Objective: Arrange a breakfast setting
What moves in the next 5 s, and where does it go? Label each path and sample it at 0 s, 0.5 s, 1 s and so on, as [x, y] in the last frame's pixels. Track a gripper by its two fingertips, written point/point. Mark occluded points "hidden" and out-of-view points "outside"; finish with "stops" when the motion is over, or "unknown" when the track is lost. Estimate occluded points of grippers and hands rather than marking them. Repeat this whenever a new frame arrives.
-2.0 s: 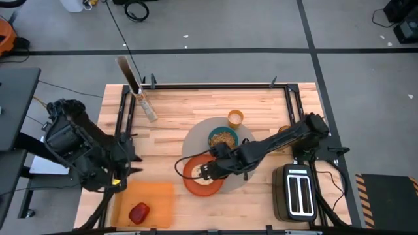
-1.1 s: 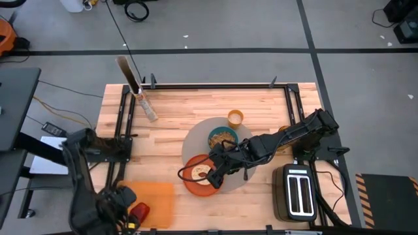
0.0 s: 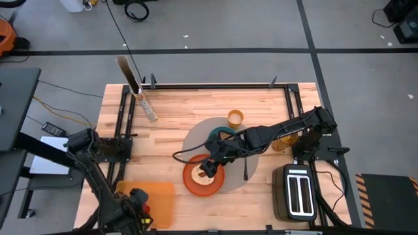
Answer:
red apple: [139, 213] [140, 212] [142, 211] [147, 198] [160, 168] [171, 140] [176, 123] [181, 106] [183, 100] stops
robot's left gripper: [130, 207]/[142, 217] [133, 208]/[145, 219] [139, 209]/[150, 220] [138, 201]/[149, 211] [159, 166]/[165, 171] [176, 129]/[181, 141] [170, 99]/[165, 109] [188, 92]/[180, 90] stops
robot's right gripper: [200, 168]/[210, 159] [200, 169]/[210, 160] [201, 175]/[210, 166] [198, 176]/[204, 165] [194, 176]/[198, 159] [184, 158]/[190, 148] [190, 138]/[197, 126] [189, 121]/[195, 111] [191, 112]/[193, 110] stops

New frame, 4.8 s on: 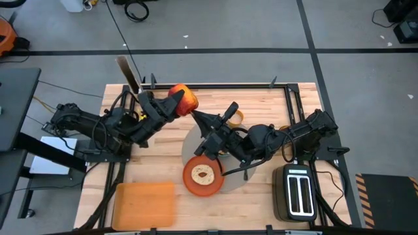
robot's left gripper: [190, 93]/[183, 91] [189, 92]/[182, 89] [188, 91]/[182, 89] [189, 91]/[183, 89] [189, 91]/[184, 90] [189, 92]/[186, 93] [186, 92]/[181, 95] [188, 88]/[184, 92] [189, 91]/[185, 96] [191, 93]/[188, 98] [193, 94]/[190, 101]

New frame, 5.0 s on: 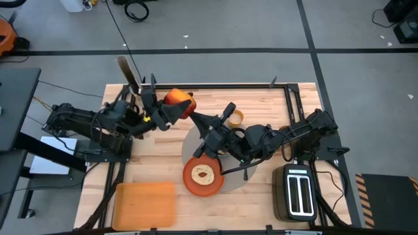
red apple: [180, 104] [181, 104] [183, 107] [185, 111] [188, 116] [190, 122] [189, 136] hidden hidden hidden [197, 135]
robot's left gripper: [193, 94]/[190, 101] [189, 87]/[186, 93] [189, 87]/[186, 93] [185, 85]/[184, 94] [142, 78]/[139, 91] [151, 98]/[149, 113] [154, 102]/[153, 117] [160, 107]/[160, 122] stops
robot's right gripper: [190, 113]/[190, 112] [190, 115]/[191, 114] [191, 116]/[192, 115] [196, 120]/[196, 119] [195, 121]/[196, 120] [191, 121]/[192, 120] [191, 134]/[191, 134] [196, 134]/[197, 133] [195, 134]/[196, 132] [193, 134]/[195, 129] [191, 132]/[193, 126]

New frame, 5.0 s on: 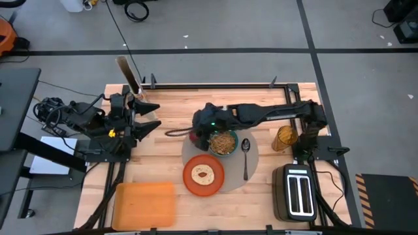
robot's left gripper: [160, 106]/[161, 122] [170, 113]/[172, 129] [209, 111]/[211, 127] [188, 87]/[194, 103] [175, 93]/[179, 110] [167, 100]/[169, 117] [168, 108]/[171, 125] [171, 115]/[173, 131] [167, 119]/[169, 135] [166, 120]/[168, 136] [160, 120]/[162, 136]
robot's right gripper: [191, 132]/[193, 126] [204, 156]/[204, 154] [245, 154]/[245, 154] [263, 129]/[262, 127] [262, 119]/[262, 117] [268, 121]/[267, 119] [271, 126]/[270, 124] [272, 131]/[271, 129] [269, 127]/[268, 125] [263, 132]/[263, 130] [261, 131]/[261, 129]

